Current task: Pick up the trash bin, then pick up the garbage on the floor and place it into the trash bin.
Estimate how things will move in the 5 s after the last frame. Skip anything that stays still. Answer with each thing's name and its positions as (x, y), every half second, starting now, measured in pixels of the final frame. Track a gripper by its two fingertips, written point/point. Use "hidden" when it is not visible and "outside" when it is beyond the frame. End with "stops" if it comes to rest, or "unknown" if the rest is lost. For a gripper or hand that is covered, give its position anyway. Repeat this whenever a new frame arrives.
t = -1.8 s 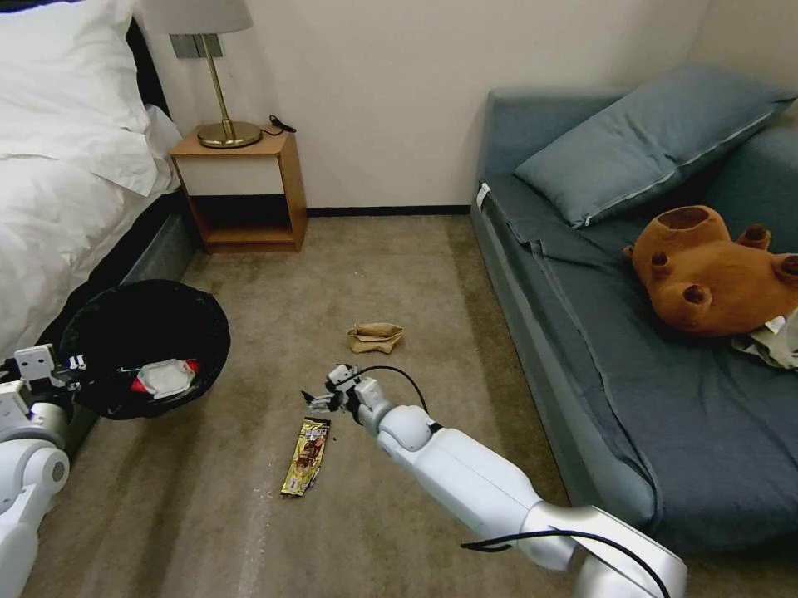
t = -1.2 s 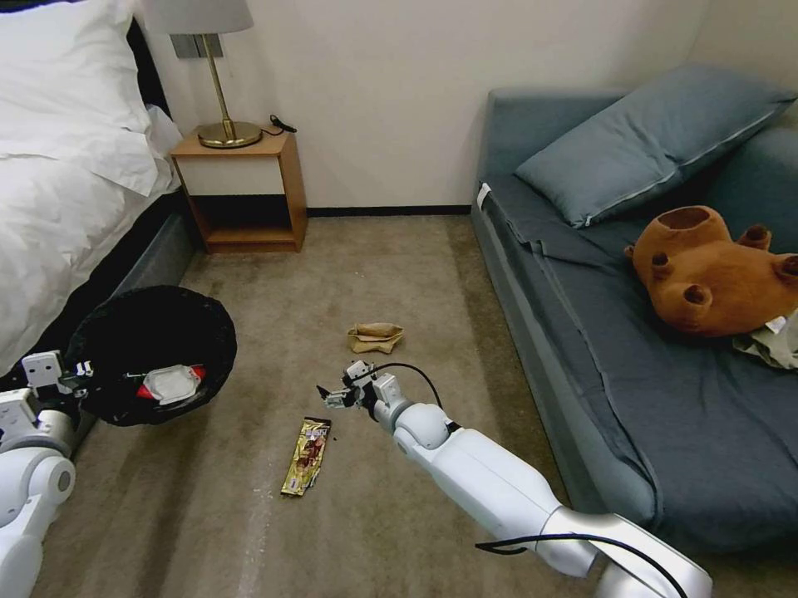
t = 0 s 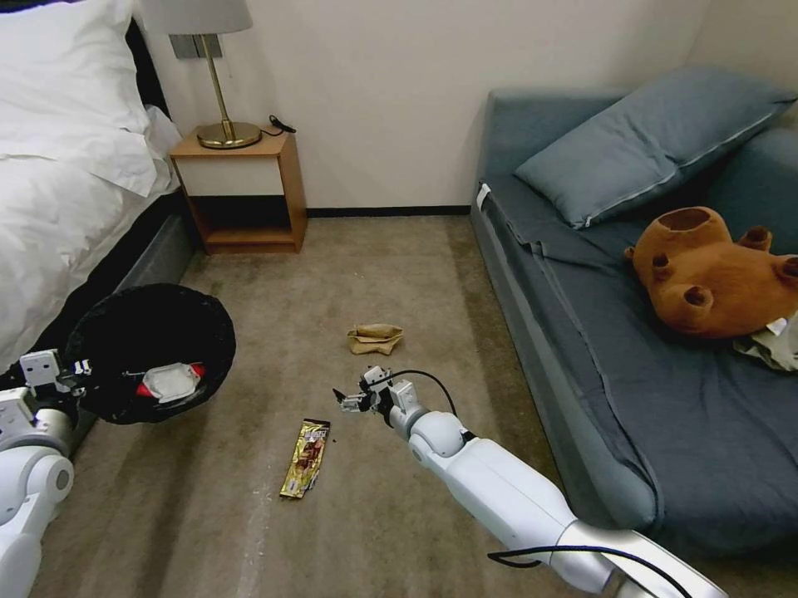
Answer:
gold snack wrapper: (305, 460) (304, 472) (302, 486) (298, 506) (294, 527) (289, 550) (285, 577) (282, 594) stops
crumpled brown paper bag: (375, 339) (375, 346) (375, 355) (375, 366) (374, 377) (372, 390) (373, 405) (371, 417) (371, 424) (370, 430) (370, 431)
robot's left gripper: (81, 350)/(83, 350) (76, 353)/(78, 352) (74, 353)/(76, 353) (72, 357)/(75, 356) (73, 359)/(75, 359) (71, 359)/(74, 359) (69, 361)/(72, 361) (68, 362)/(70, 361) (68, 360)/(70, 359) (84, 347)/(86, 347) (93, 367)/(95, 366)
robot's right gripper: (369, 368)/(335, 390) (370, 370)/(336, 393) (373, 372)/(339, 394) (375, 375)/(341, 397) (376, 376)/(342, 399) (377, 378)/(343, 401) (377, 382)/(344, 405) (377, 385)/(344, 409) (359, 390)/(334, 426) (314, 445)/(316, 496) (282, 492)/(302, 540)

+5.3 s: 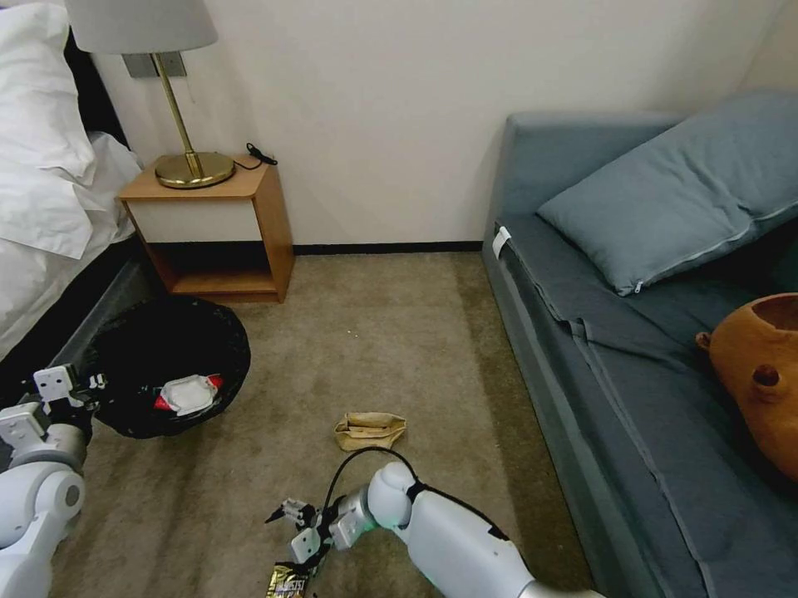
trash bin with black liner: (165, 366) (173, 365) (180, 368) (182, 368) (182, 368) (176, 365) (177, 365) (178, 363) (179, 358) (181, 348) (182, 341)
gold snack wrapper: (286, 596) (286, 596) (286, 596) (286, 596) (286, 596) (286, 596) (281, 596) (271, 596) stops
robot's left gripper: (98, 364)/(100, 364) (106, 363)/(108, 363) (113, 365)/(115, 364) (116, 365)/(118, 365) (116, 366)/(118, 365) (111, 363)/(113, 362) (111, 363)/(113, 362) (110, 365)/(112, 364) (117, 359)/(119, 358) (111, 340)/(113, 339) (112, 341)/(114, 340)
robot's right gripper: (269, 523)/(290, 572) (272, 541)/(294, 592) (280, 554)/outside (281, 548)/(301, 596) (286, 551)/outside (283, 559)/outside (276, 567)/outside (276, 579)/(285, 596) (278, 566)/(278, 566) (274, 575)/(275, 580) (255, 596)/outside

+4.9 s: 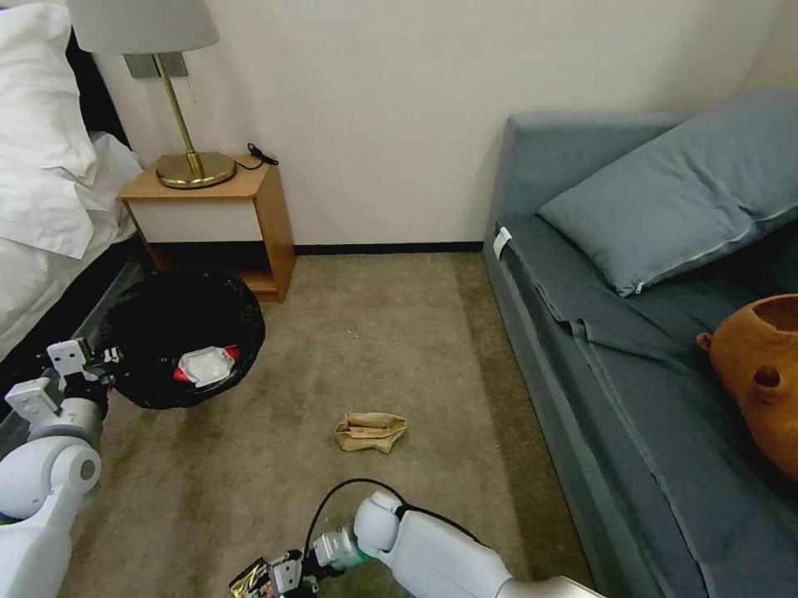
trash bin with black liner: (182, 340) (183, 346) (181, 350) (180, 349) (182, 351) (182, 355) (178, 356) (158, 412) (163, 430) (197, 426) (261, 390)
gold snack wrapper: (266, 596) (266, 596) (268, 596) (272, 590) (278, 576) (290, 560) (303, 542) (308, 513) (294, 462) (324, 382) (295, 354)
robot's left gripper: (113, 339)/(115, 338) (114, 344)/(116, 344) (115, 347)/(117, 346) (111, 348)/(113, 348) (115, 353)/(117, 353) (116, 358)/(118, 358) (111, 358)/(113, 358) (93, 408)/(95, 408) (100, 426)/(102, 425) (132, 419)/(134, 419) (206, 381)/(207, 381)
robot's right gripper: (254, 593)/outside (261, 594)/outside (275, 586)/outside (284, 586)/outside (298, 583)/(302, 595) (308, 588)/(308, 588) (318, 560)/(318, 561) (314, 535)/(314, 535) (294, 494)/(294, 494) (321, 414)/(321, 415) (283, 386)/(283, 387)

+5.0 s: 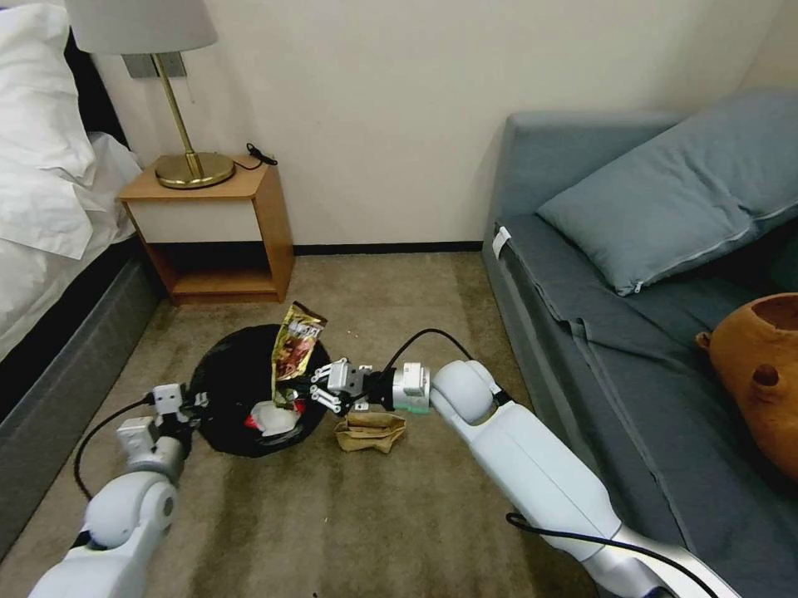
trash bin with black liner: (261, 390) (264, 394) (267, 398) (236, 394) (205, 389) (197, 389) (193, 389) (198, 390) (197, 396) (200, 397) (205, 399)
gold snack wrapper: (295, 354) (291, 376) (287, 397) (253, 401) (224, 396) (217, 394) (213, 394) (218, 395) (217, 401) (220, 401) (226, 402)
crumpled brown paper bag: (370, 431) (370, 431) (370, 431) (370, 431) (370, 431) (370, 431) (370, 431) (370, 435) (370, 435) (371, 416) (367, 371)
robot's left gripper: (206, 381)/(207, 381) (222, 385)/(223, 385) (217, 389)/(219, 388) (184, 384)/(186, 384) (141, 380)/(142, 380) (122, 382)/(124, 382) (126, 379)/(128, 378) (130, 379)/(132, 379) (128, 385)/(130, 385) (131, 386)/(133, 386) (135, 388)/(137, 388)
robot's right gripper: (283, 386)/(283, 387) (262, 397)/(262, 397) (272, 404)/(268, 420) (296, 379)/(284, 422) (354, 370)/(344, 414) (355, 401)/(347, 442) (377, 410)/(368, 450) (386, 423)/(377, 461) (387, 435)/(382, 454) (379, 432)/(379, 432) (391, 378)/(391, 378)

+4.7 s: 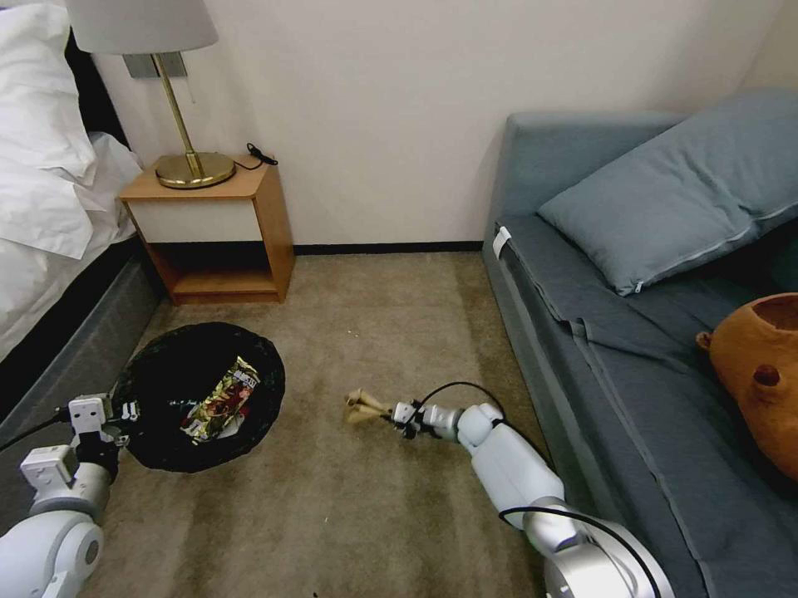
trash bin with black liner: (201, 397) (208, 399) (230, 400) (241, 403) (242, 406) (232, 403) (214, 395) (197, 396) (182, 411) (172, 421) (177, 412)
gold snack wrapper: (221, 401) (229, 403) (247, 406) (256, 409) (256, 414) hidden hidden hidden hidden hidden hidden
crumpled brown paper bag: (372, 409) (364, 345) (281, 356) (246, 375) (252, 385) (246, 390) (234, 393) (221, 401) (205, 411) (193, 412) (185, 410)
robot's left gripper: (132, 386)/(134, 386) (139, 387)/(141, 387) (166, 388)/(168, 388) (176, 387)/(178, 387) (176, 390)/(178, 390) (177, 397)/(179, 397) (157, 407)/(159, 407) (143, 427)/(144, 425) (124, 475)/(125, 474) (103, 466)/(124, 443) (63, 453)/(114, 412)
robot's right gripper: (381, 423)/(381, 423) (384, 349)/(384, 349) (285, 352)/(285, 352) (260, 392)/(260, 392) (269, 390)/(262, 409) (268, 377)/(250, 427) (307, 294)/(270, 341) (368, 296)/(330, 334) (371, 325)/(335, 365) (373, 336)/(338, 377) (373, 337)/(336, 376)

